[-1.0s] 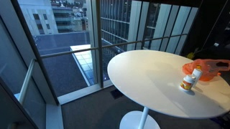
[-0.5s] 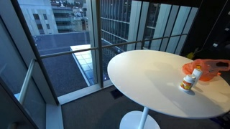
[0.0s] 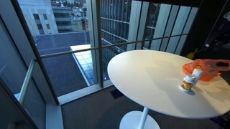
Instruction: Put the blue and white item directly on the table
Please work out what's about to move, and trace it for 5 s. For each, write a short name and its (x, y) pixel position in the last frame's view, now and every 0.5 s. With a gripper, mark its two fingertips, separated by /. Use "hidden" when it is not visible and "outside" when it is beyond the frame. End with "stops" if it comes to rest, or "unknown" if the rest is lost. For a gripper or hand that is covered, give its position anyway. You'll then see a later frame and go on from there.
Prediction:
gripper: (214, 51)/(205, 51) (216, 55)/(205, 54) (217, 61)/(205, 60) (217, 65)/(204, 64) (216, 66)/(203, 65) (215, 68)/(202, 67) (214, 69)/(201, 68) (213, 69)/(200, 69) (209, 68)/(201, 68) (208, 68)/(202, 68) (208, 65)/(203, 65)

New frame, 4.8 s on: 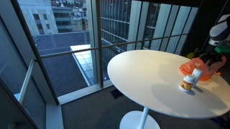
blue and white carton: hidden (206, 64) (207, 60) (215, 63) (220, 70) (224, 77) (218, 82) (212, 84) (208, 86) stops
gripper: (208, 67)/(203, 67) (208, 63)/(203, 63) (209, 58)/(203, 58) (218, 60)/(212, 60) (228, 67)/(223, 67) (229, 75)/(225, 76) (220, 79)/(216, 80) (213, 82)/(209, 82) (211, 82)/(206, 82) (214, 75)/(206, 76) (216, 66)/(208, 66)

